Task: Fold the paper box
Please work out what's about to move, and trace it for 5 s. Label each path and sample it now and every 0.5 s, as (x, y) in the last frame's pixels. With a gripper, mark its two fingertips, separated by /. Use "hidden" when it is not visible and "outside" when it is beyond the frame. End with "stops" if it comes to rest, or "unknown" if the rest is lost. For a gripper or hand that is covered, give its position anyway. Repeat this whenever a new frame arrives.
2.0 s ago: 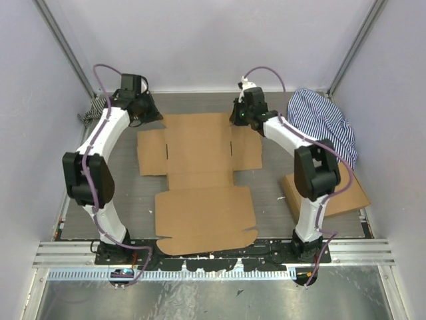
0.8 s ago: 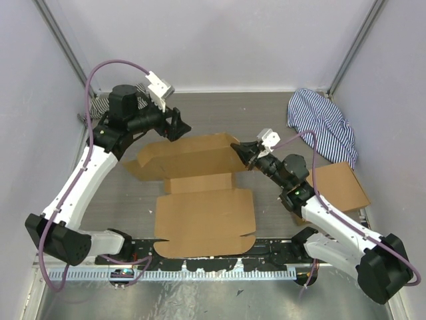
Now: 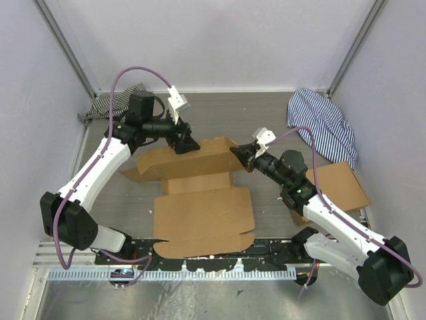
brown cardboard box blank: (198, 194) (199, 193) (199, 193) (199, 195) (199, 191) (200, 190) (203, 193) (206, 195) (208, 196) stops
robot's left gripper: (192, 133)/(200, 147) (196, 146)/(196, 146) (193, 143)/(193, 143) (183, 145)/(183, 145) (182, 141)/(182, 141) (187, 143)/(187, 143) (194, 150)/(194, 150) (195, 149)/(195, 149) stops
robot's right gripper: (231, 147)/(231, 147) (227, 143)/(232, 139) (233, 133)/(241, 129) (256, 119)/(265, 120) (248, 119)/(253, 119) (234, 113)/(237, 114) (228, 126)/(231, 126) (231, 136)/(234, 135) (231, 153)/(236, 151) (226, 154)/(231, 150) (222, 154)/(226, 149)

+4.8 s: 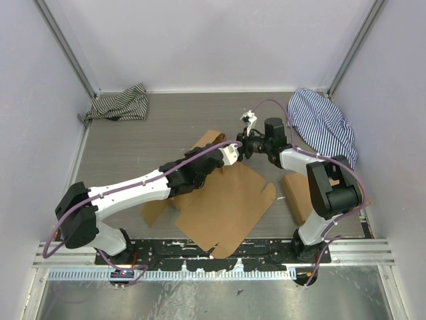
brown cardboard box blank: (210, 195) (212, 194) (213, 194) (213, 194) (213, 194) (213, 194) (214, 194) (214, 193) (212, 192) (199, 191) (198, 191)
robot's left gripper: (198, 150)/(198, 150) (197, 152)/(197, 152) (196, 153)/(196, 153) (195, 153)/(195, 153) (195, 153)/(195, 153) (194, 154)/(194, 154) (195, 154)/(195, 154) (196, 154)/(200, 162) (197, 153)/(208, 164) (170, 144)/(185, 150) (149, 134)/(161, 135)
robot's right gripper: (223, 155)/(228, 150) (221, 155)/(225, 150) (220, 156)/(225, 149) (222, 150)/(227, 143) (219, 151)/(223, 144) (214, 152)/(218, 144) (214, 154)/(219, 145) (213, 149)/(215, 146) stops

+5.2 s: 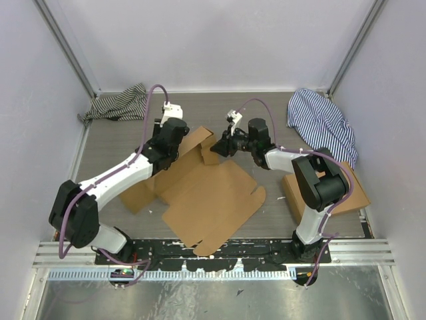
brown cardboard box blank: (197, 191) (203, 192) (205, 192) (206, 193) (208, 194) (213, 195) (216, 196) (213, 195) (215, 194) (219, 191) (217, 190)
robot's left gripper: (158, 135)/(167, 136) (167, 138)/(174, 139) (168, 138)/(175, 140) (169, 139)/(176, 140) (173, 141)/(179, 142) (178, 145)/(184, 146) (177, 145)/(182, 146) (173, 145)/(179, 147) (178, 148)/(184, 149) (181, 149)/(187, 151) (172, 145)/(182, 147)
robot's right gripper: (211, 149)/(213, 146) (205, 153)/(210, 147) (205, 153)/(210, 146) (205, 149)/(210, 141) (206, 141)/(207, 140) (201, 151)/(205, 146) (201, 150)/(202, 149) (216, 144)/(217, 144) (220, 149)/(226, 147) (218, 150)/(219, 149) (224, 148)/(224, 147)

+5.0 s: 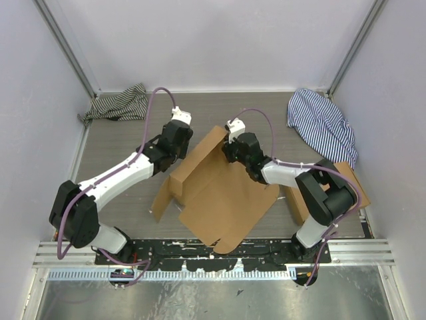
brown cardboard box blank: (216, 189) (224, 175) (224, 176) (225, 178) (226, 180) (226, 181) (223, 182) (216, 182) (210, 182) (208, 179) (202, 181)
robot's left gripper: (170, 144)/(181, 147) (150, 138)/(164, 138) (135, 141)/(148, 137) (163, 152)/(173, 151) (175, 157)/(185, 159) (185, 164)/(196, 168) (183, 154)/(196, 158) (183, 153)/(184, 153) (177, 150)/(177, 150) (162, 154)/(179, 154) (151, 155)/(170, 154)
robot's right gripper: (225, 147)/(225, 147) (250, 144)/(250, 144) (258, 148)/(259, 148) (255, 151)/(256, 151) (254, 151)/(255, 151) (253, 152)/(254, 152) (250, 153)/(251, 153) (251, 156)/(251, 156) (247, 160)/(248, 160) (245, 155)/(246, 156) (237, 155)/(238, 155)

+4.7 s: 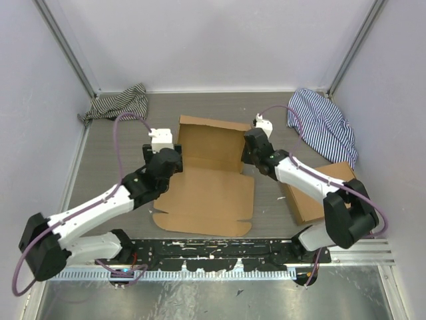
brown cardboard box blank: (206, 178) (198, 184) (198, 181) (198, 181) (197, 181) (194, 176) (177, 158) (170, 166) (161, 173) (161, 173) (172, 171)
robot's left gripper: (157, 155)/(176, 155) (149, 159)/(168, 158) (141, 170)/(160, 170) (139, 176)/(157, 175) (129, 180)/(147, 180) (125, 183)/(142, 182) (120, 184)/(137, 183) stops
robot's right gripper: (244, 154)/(245, 154) (231, 162)/(236, 164) (233, 148)/(246, 148) (214, 131)/(224, 126) (211, 131)/(219, 124) (213, 135)/(216, 133) (248, 150)/(249, 150) (205, 186)/(214, 188) (198, 144)/(218, 140) (198, 163)/(209, 159) (198, 165)/(204, 162)

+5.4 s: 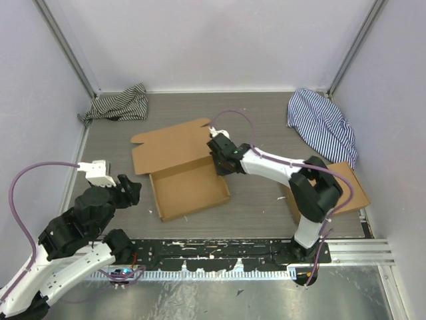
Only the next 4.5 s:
brown cardboard box blank: (182, 169) (203, 174) (206, 176) (206, 176) (206, 176) (205, 177) (204, 179) stops
robot's left gripper: (123, 184)/(139, 183) (148, 172)/(170, 170) (145, 158)/(163, 149) (151, 159)/(166, 149) (158, 164)/(171, 155) (163, 162)/(172, 155) (168, 157)/(176, 153) (173, 158)/(182, 156) (172, 158)/(178, 157) (170, 154)/(170, 154)
robot's right gripper: (221, 172)/(221, 172) (237, 186)/(242, 186) (240, 151)/(264, 154) (243, 144)/(261, 150) (237, 154)/(252, 159) (240, 156)/(246, 158) (235, 152)/(240, 153) (226, 156)/(232, 155) (226, 156)/(231, 155) (235, 156)/(240, 155)

